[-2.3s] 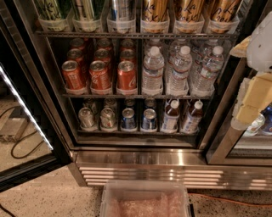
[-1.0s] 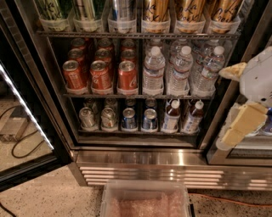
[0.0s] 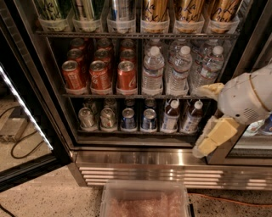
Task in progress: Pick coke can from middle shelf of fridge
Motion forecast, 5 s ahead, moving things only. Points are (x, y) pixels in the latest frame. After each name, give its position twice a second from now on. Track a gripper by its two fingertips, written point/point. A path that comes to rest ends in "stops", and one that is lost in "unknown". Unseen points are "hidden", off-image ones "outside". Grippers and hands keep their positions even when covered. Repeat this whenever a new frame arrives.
robot gripper: (196, 91)/(197, 155) (172, 92)/(170, 152) (160, 90)/(157, 151) (155, 88)/(150, 148) (153, 82)/(140, 138) (150, 78)/(133, 126) (144, 84)/(130, 120) (147, 85)/(135, 126) (142, 84)/(132, 125) (135, 78)/(123, 118) (129, 70)/(116, 107)

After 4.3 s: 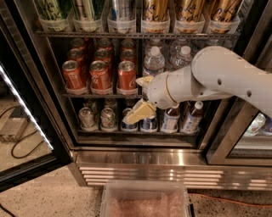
red coke can: (127, 76) (123, 76) (123, 76) (124, 76) (125, 76) (124, 76) (123, 76) (122, 76) (122, 76) (121, 76) (119, 77)
clear water bottle: (153, 71) (153, 71) (155, 70) (158, 69) (161, 69) (158, 69) (155, 70) stops
robot gripper: (136, 81)/(125, 122) (131, 72)/(118, 111) (131, 71)/(118, 106) (134, 73)/(121, 105) (137, 75)/(125, 104) (136, 77)/(122, 107) (135, 79)/(120, 111) (134, 81)/(118, 115) (134, 80)/(118, 118) (131, 75)/(115, 116) (123, 67)/(110, 108)

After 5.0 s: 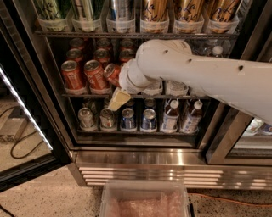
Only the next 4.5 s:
robot gripper: (123, 67)/(110, 108) (120, 66)/(109, 103) (119, 66)/(111, 95) (118, 66)/(112, 89) (118, 65)/(112, 88) (119, 63)/(112, 87) (117, 61)/(111, 87) (115, 60)/(109, 87) (116, 61)/(109, 88) (119, 61)/(111, 89)

